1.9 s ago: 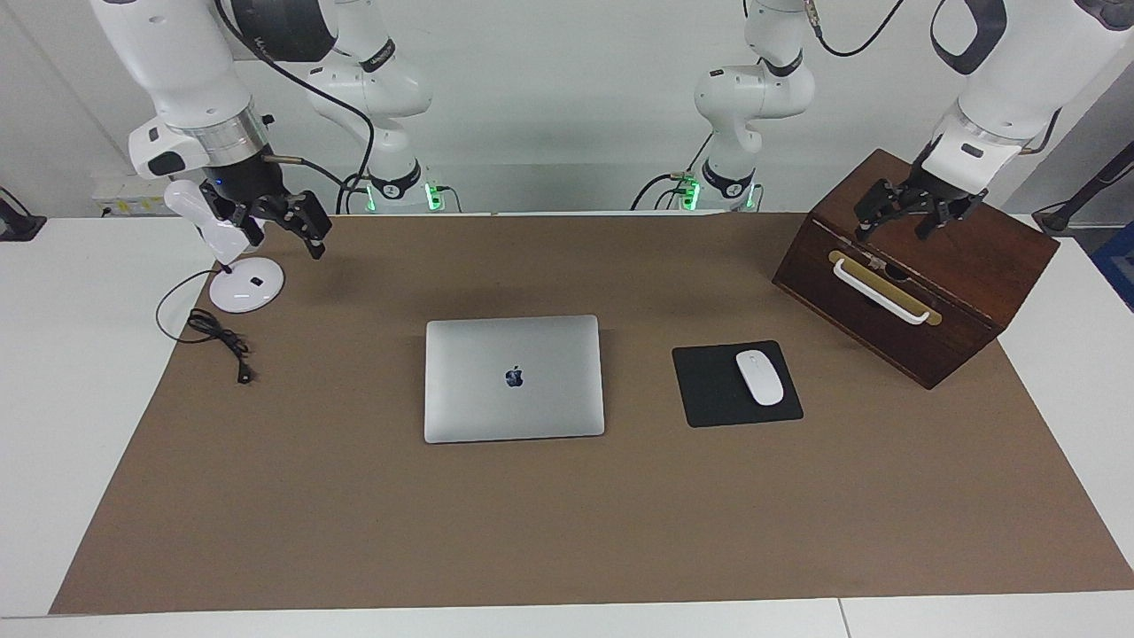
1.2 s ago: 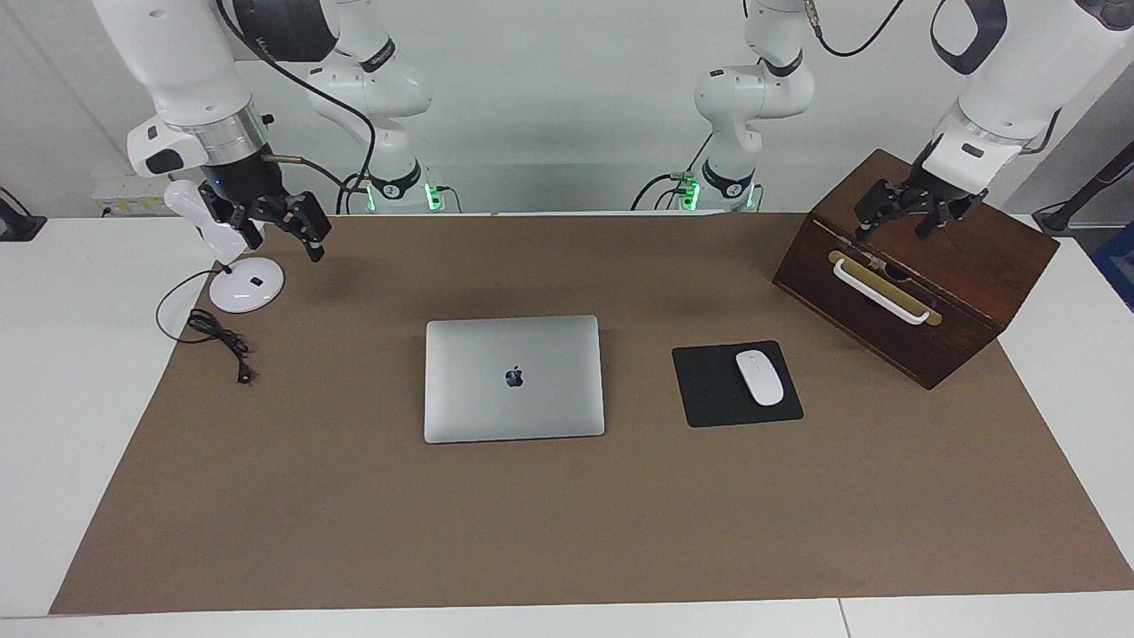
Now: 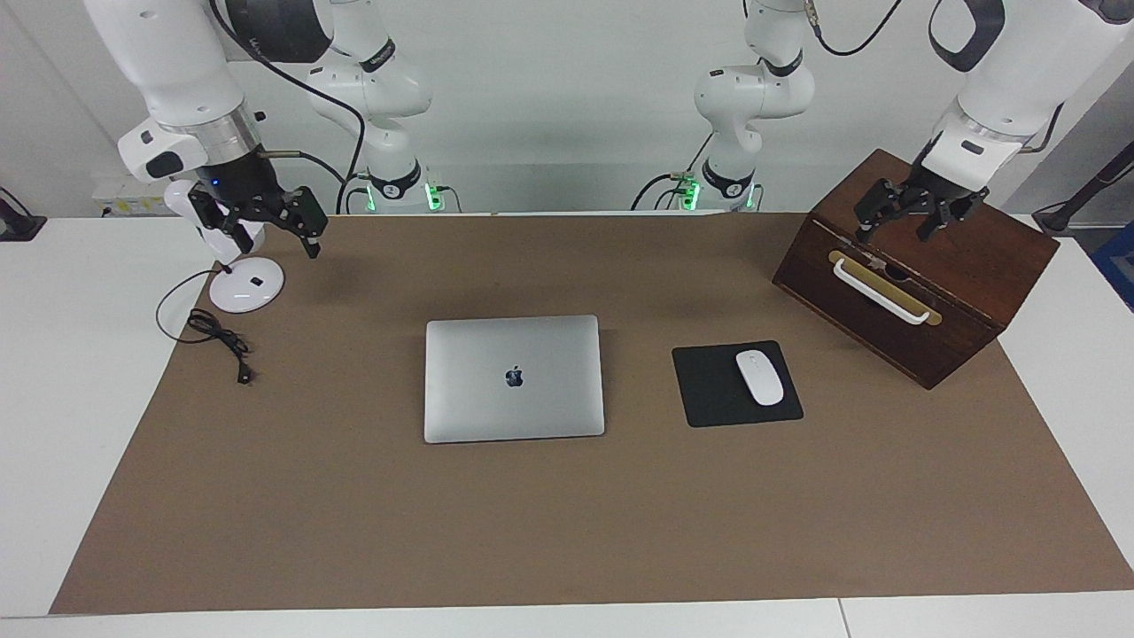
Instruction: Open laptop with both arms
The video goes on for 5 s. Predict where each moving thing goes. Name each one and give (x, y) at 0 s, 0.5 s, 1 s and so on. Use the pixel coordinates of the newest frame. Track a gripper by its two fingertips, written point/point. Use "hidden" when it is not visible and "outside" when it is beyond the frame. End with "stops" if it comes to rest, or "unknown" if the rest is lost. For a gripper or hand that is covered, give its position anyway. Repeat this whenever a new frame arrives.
robot's left gripper: (866, 235)/(923, 231) (879, 240)/(902, 239) (888, 250)/(889, 250) (850, 274)/(850, 274) (788, 291)/(789, 291) (719, 309)/(720, 309) (677, 316)/(677, 316) (644, 316)/(645, 316) (625, 321)/(625, 321) (603, 330)/(603, 330) (592, 333)/(592, 334)
robot's right gripper: (250, 249)/(312, 253) (245, 249)/(307, 253) (238, 275)/(298, 280) (244, 296)/(301, 298) (272, 297)/(317, 287) (314, 297)/(351, 283) (377, 280)/(401, 264) (419, 270)/(430, 258) (443, 277)/(450, 273) (458, 285)/(466, 287) (465, 298)/(474, 302)

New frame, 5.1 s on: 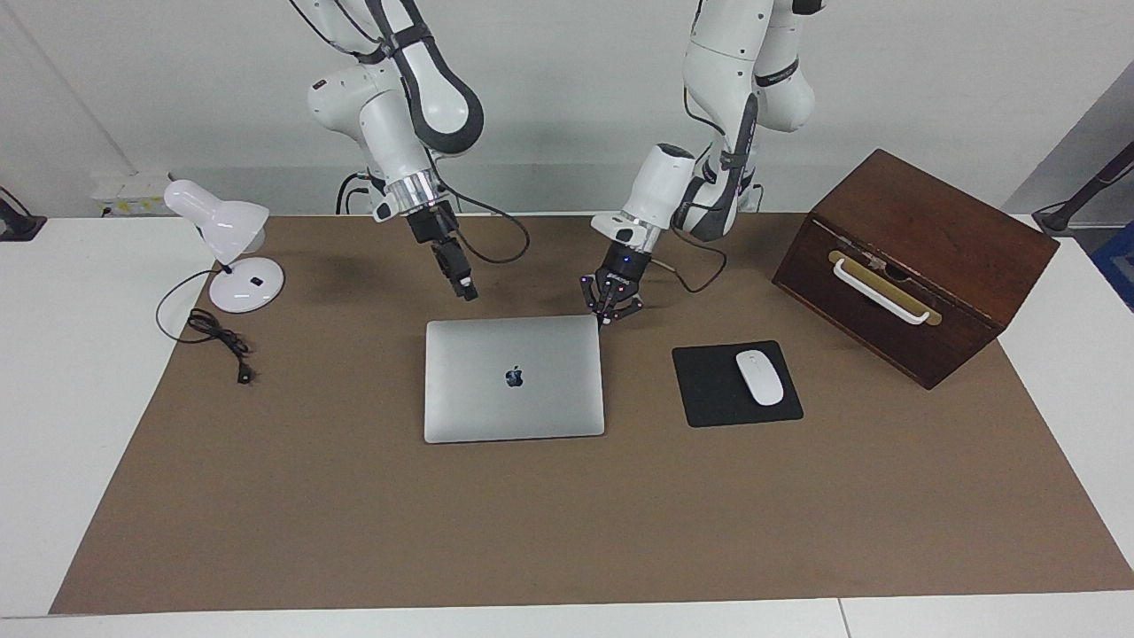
robot's right gripper: (466, 301)/(476, 306) (471, 311)/(482, 318) (477, 315)/(489, 322) (481, 324)/(493, 331) (485, 328)/(497, 336) (506, 317)/(521, 323) (508, 315)/(523, 321) (507, 314)/(522, 321) (494, 322)/(506, 329) (485, 328)/(496, 336) (489, 330)/(503, 337)

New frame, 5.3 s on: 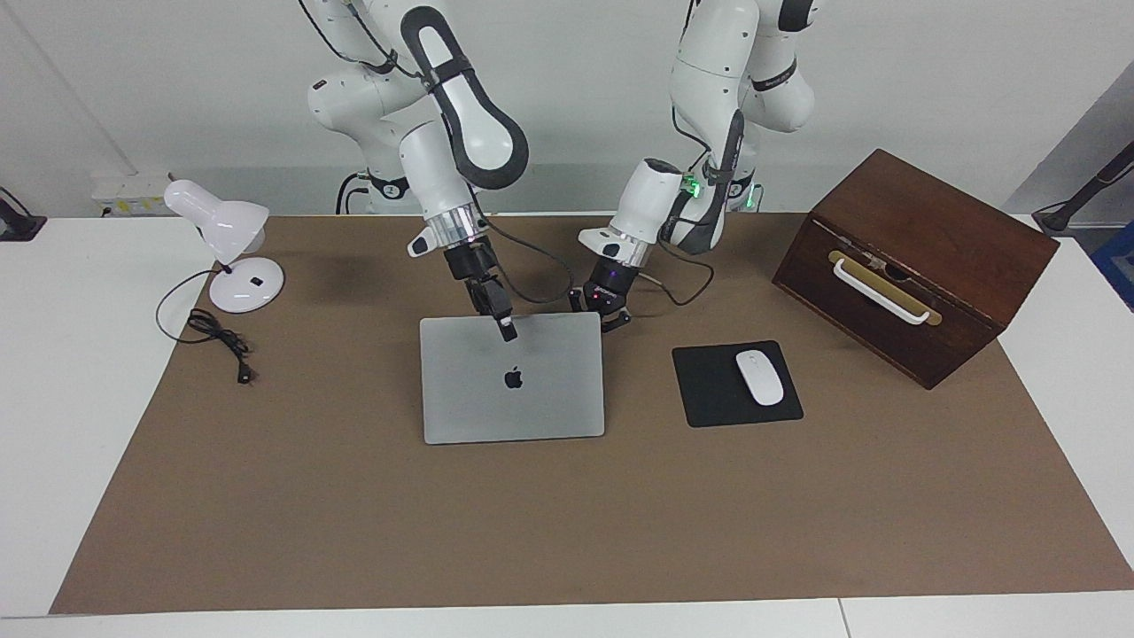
robot's right gripper: (497, 334)/(510, 339) (490, 343)/(502, 345) (468, 356)/(477, 357) (442, 372)/(449, 371) (431, 384)/(436, 382) (428, 396)/(434, 396) (422, 412)/(428, 412) (413, 425)/(422, 425) (497, 386)/(513, 387) (530, 340)/(542, 327) (472, 349)/(498, 325)

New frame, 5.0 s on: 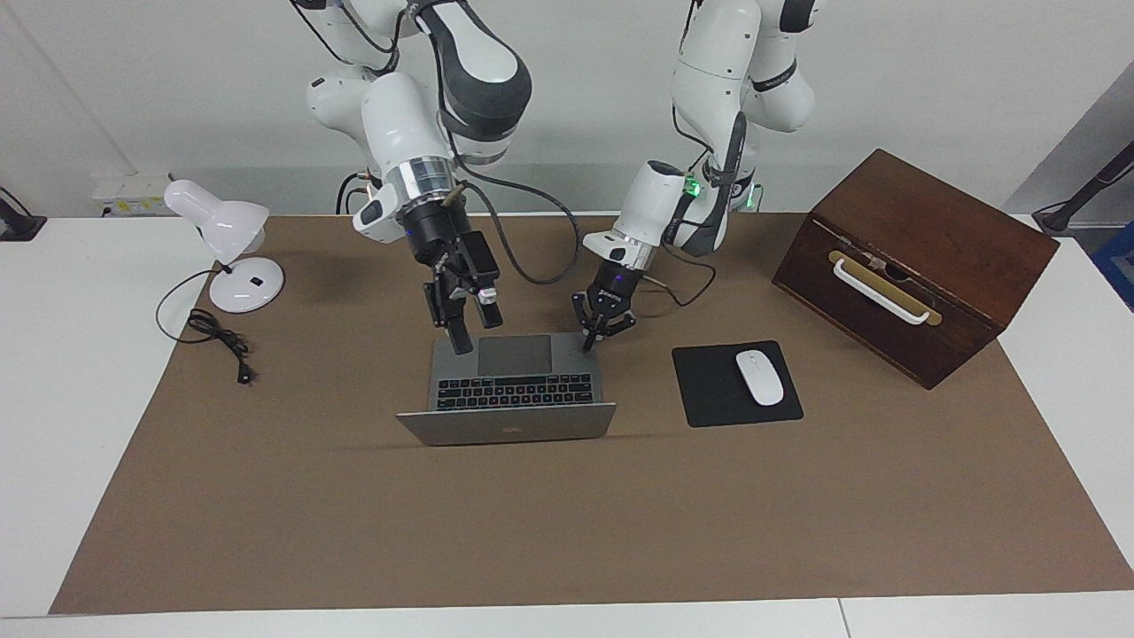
robot's left gripper: (587, 349)/(587, 349) (594, 351)/(595, 351) (617, 329)/(617, 329) (662, 303)/(663, 304) (719, 265)/(763, 271) (788, 253)/(842, 254) (862, 242)/(916, 240) (873, 224)/(930, 223) (869, 221)/(924, 219) (864, 231)/(920, 229) (867, 233)/(924, 230)
robot's right gripper: (471, 349)/(497, 326) (328, 376)/(375, 347) (217, 312)/(282, 294) (208, 216)/(267, 210) (224, 195)/(281, 199) (256, 188)/(317, 192) (263, 180)/(322, 185) (230, 174)/(285, 182) (228, 168)/(283, 178) stops

